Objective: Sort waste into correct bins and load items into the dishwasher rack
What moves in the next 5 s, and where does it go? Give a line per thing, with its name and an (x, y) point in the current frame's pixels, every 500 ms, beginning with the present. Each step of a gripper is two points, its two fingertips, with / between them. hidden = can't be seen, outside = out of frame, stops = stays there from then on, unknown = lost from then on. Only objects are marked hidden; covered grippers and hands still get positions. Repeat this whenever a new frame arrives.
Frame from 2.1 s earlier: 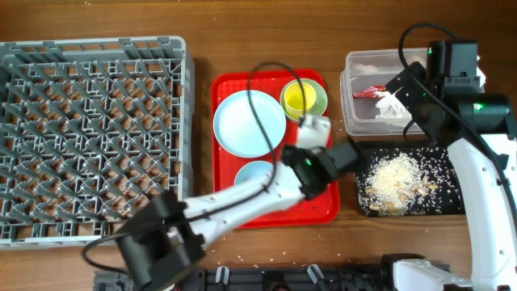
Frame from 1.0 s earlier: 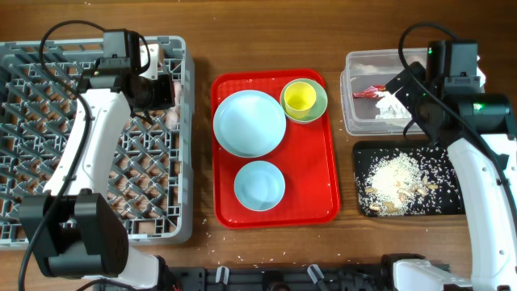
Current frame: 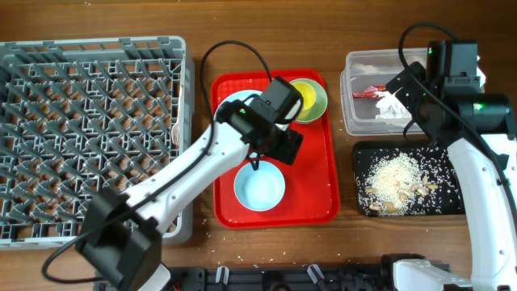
light blue bowl: (259, 186) (259, 186) (259, 186) (259, 185) (246, 167) (182, 97) (98, 91) (69, 105) (65, 120) (66, 131) (66, 134)
robot's left gripper: (271, 139)/(296, 150) (272, 132)/(292, 140) (268, 167)/(283, 170) (271, 182)/(285, 183) (280, 184)/(280, 184) (183, 84)/(183, 84) (81, 69)/(81, 69) (60, 98)/(60, 98) (57, 146)/(34, 119) (62, 112)/(62, 112) (52, 127)/(52, 127)

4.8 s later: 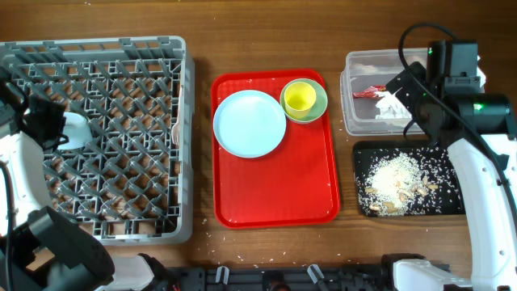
yellow cup: (300, 99) (300, 99) (300, 99) (300, 99) hidden hidden hidden (125, 100) (108, 126) (119, 116) (139, 126)
robot's left gripper: (59, 117)/(59, 117) (64, 137)/(64, 137) (279, 100)/(304, 108) (293, 71)/(326, 96) (311, 98)/(323, 109) (316, 104)/(316, 104) (229, 66)/(229, 66) (106, 77)/(106, 77) (95, 118)/(95, 118) (104, 106)/(104, 106) (128, 114)/(128, 114)

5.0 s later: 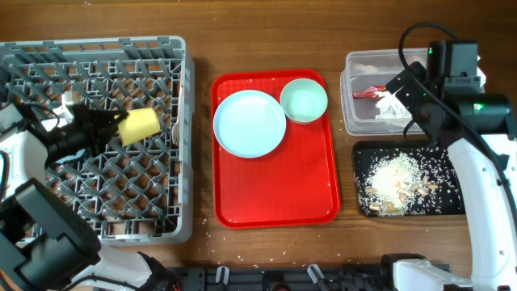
pale plastic fork: (178, 118) (178, 118) (178, 118) (181, 124) (184, 130) (185, 133) (185, 133) (185, 133) (185, 133) (184, 127) (183, 123)
yellow cup: (139, 126) (123, 130) (129, 129) (123, 134) (120, 142) (118, 149) (115, 152) (115, 154) hidden hidden hidden
robot's left gripper: (128, 114)/(128, 114) (110, 117)/(110, 117) (118, 115)/(118, 115) (117, 120)/(117, 116) (95, 146)/(97, 140) (128, 127)/(128, 127) (85, 141)/(85, 141) (101, 144)/(101, 144) (161, 125)/(182, 116) (184, 131)/(193, 129) (182, 98)/(191, 96)

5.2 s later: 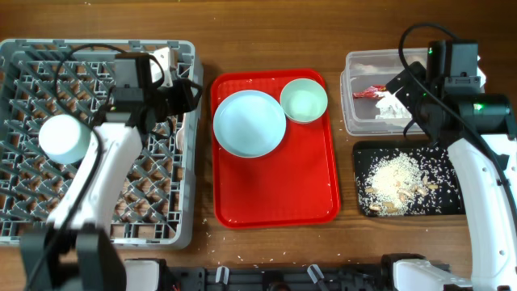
light green bowl: (304, 101) (304, 101) (306, 106) (298, 112) (254, 68) (187, 52) (106, 55) (107, 70) (118, 66) (103, 68) (101, 79)
robot's left gripper: (190, 92)/(201, 90) (294, 85)/(314, 95) (309, 122)/(325, 136) (318, 125)/(319, 125) (326, 97)/(326, 97) (113, 40)/(113, 40) (96, 45)/(96, 45) (86, 60)/(86, 59) (111, 53)/(111, 53) (90, 66)/(91, 63) (76, 70)/(76, 70)

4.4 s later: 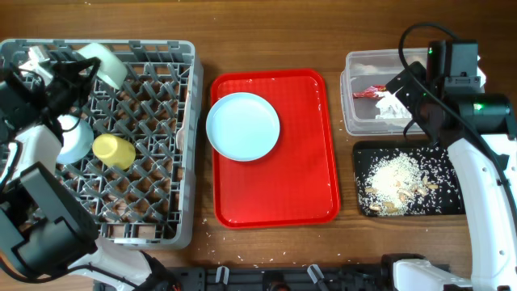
light green bowl: (103, 65) (102, 77) (100, 88) (98, 99) stops
light blue plate: (243, 127) (243, 127) (243, 127) (243, 127) (249, 124) (254, 122) (257, 99) (172, 65) (163, 84) (171, 90) (180, 96)
robot's left gripper: (100, 61)/(100, 61) (58, 76)/(58, 76) (101, 93)/(101, 93) (98, 69)/(99, 68) (277, 128)/(298, 139) (272, 143)/(284, 150) (287, 114)/(287, 114) (170, 54)/(170, 54) (149, 65)/(153, 53) (133, 77)/(143, 65) (156, 142)/(181, 127)

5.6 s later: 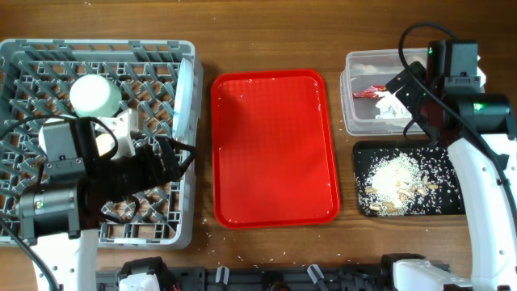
light blue plate: (184, 99) (184, 99) (186, 106) (187, 112) stops
robot's left gripper: (162, 163)/(195, 151) (171, 148)/(205, 152) (166, 161)/(202, 166) (149, 152)/(190, 156) (139, 153)/(181, 153) stops
robot's right gripper: (401, 82)/(432, 116) (401, 82)/(432, 116) (401, 82)/(432, 116) (401, 82)/(432, 116) (401, 82)/(432, 116) (401, 82)/(432, 116) (391, 56)/(421, 84) (374, 132)/(408, 136) (369, 146)/(404, 146) (364, 150)/(408, 145) (364, 150)/(409, 145)

